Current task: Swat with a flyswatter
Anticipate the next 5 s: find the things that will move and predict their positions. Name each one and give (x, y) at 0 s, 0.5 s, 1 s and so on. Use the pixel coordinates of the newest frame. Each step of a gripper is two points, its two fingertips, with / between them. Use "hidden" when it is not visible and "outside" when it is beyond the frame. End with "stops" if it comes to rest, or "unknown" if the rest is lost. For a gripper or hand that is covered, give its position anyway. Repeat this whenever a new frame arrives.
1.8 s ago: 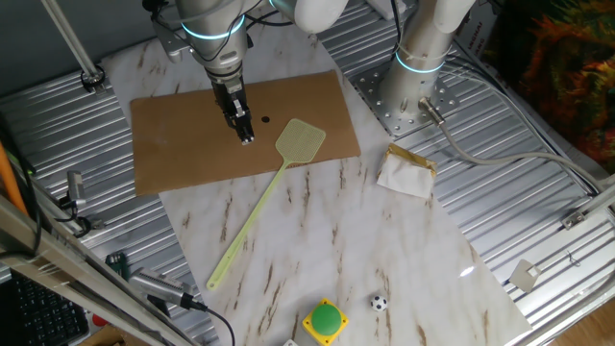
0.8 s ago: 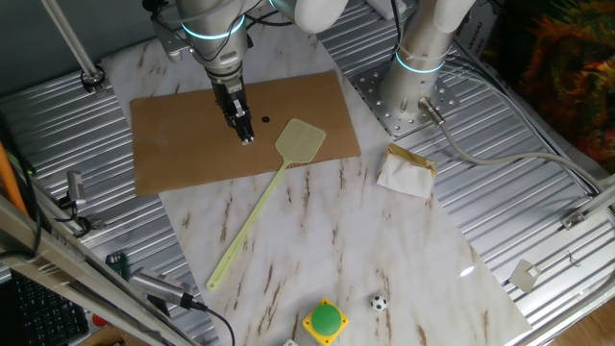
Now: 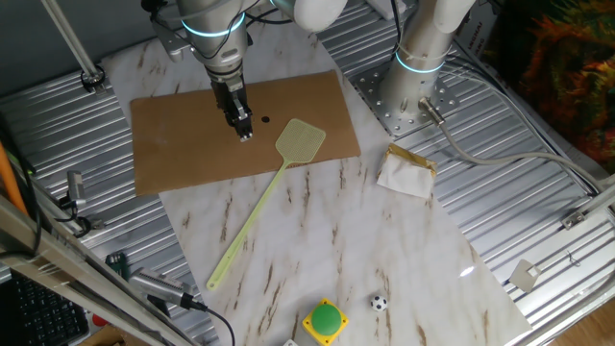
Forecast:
gripper: (243, 137)/(232, 119) (239, 132)/(236, 126) (238, 128)/(238, 128) (239, 128)/(239, 128) (238, 132)/(238, 132) (242, 166)/(242, 166) (254, 192)/(254, 192) (259, 207)/(259, 207) (259, 213)/(259, 213) (258, 216)/(258, 216) (257, 221)/(257, 221)

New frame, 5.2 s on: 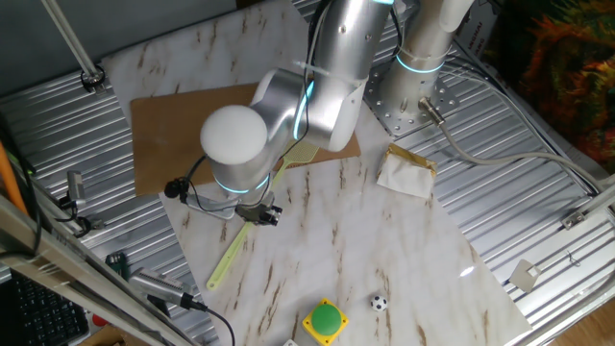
gripper: (258, 223)/(258, 223) (257, 225)/(257, 225) (256, 225)/(256, 225) (254, 225)/(254, 225) (250, 224)/(250, 224) (248, 223)/(248, 223) (252, 224)/(245, 222) (256, 227)/(241, 222) (257, 228)/(242, 224) (256, 229)/(244, 224) (252, 227)/(248, 226)

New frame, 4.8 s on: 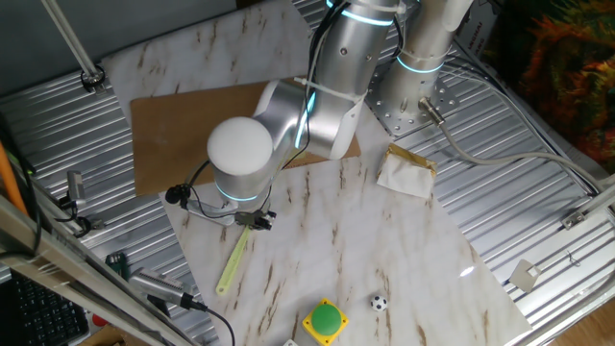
light green flyswatter: (266, 204) (265, 198) (261, 190) (248, 170) (239, 144) (233, 130) (233, 123) (229, 125) (223, 130) stops
gripper: (252, 227)/(248, 226) (251, 226)/(247, 224) (247, 214)/(244, 212) (231, 189)/(228, 186) (216, 154)/(214, 152) (210, 145)/(208, 142) (209, 135)/(208, 132) (203, 139)/(202, 136) (197, 144)/(196, 141) stops

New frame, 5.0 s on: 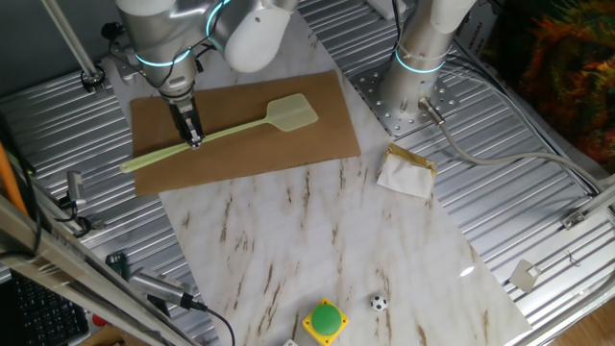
light green flyswatter: (219, 133) (219, 132) (219, 132) (219, 133) (219, 133) (219, 132) (216, 133) (212, 135) (208, 137) (206, 139) (205, 143)
gripper: (195, 147)/(194, 144) (195, 147)/(194, 144) (195, 147)/(194, 144) (195, 146)/(194, 143) (195, 146)/(193, 144) (192, 149)/(190, 146) (192, 149)/(190, 146) (189, 151)/(187, 149) (184, 154)/(182, 151) (181, 157)/(179, 154) (181, 161)/(179, 158)

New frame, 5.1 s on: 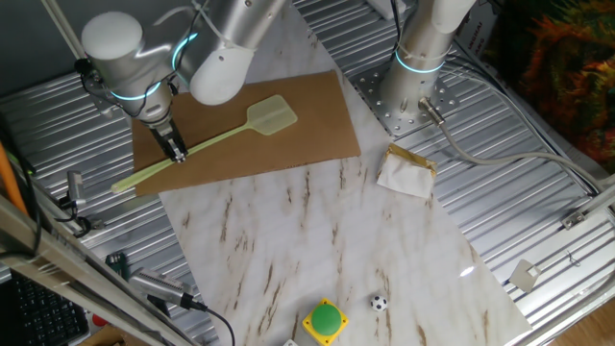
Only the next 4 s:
gripper: (181, 162)/(179, 160) (181, 164)/(179, 161) (181, 163)/(179, 161) (181, 165)/(177, 159) (185, 170)/(174, 154) (188, 165)/(179, 147) (212, 155)/(205, 137) (214, 154)/(209, 142) (216, 153)/(210, 141)

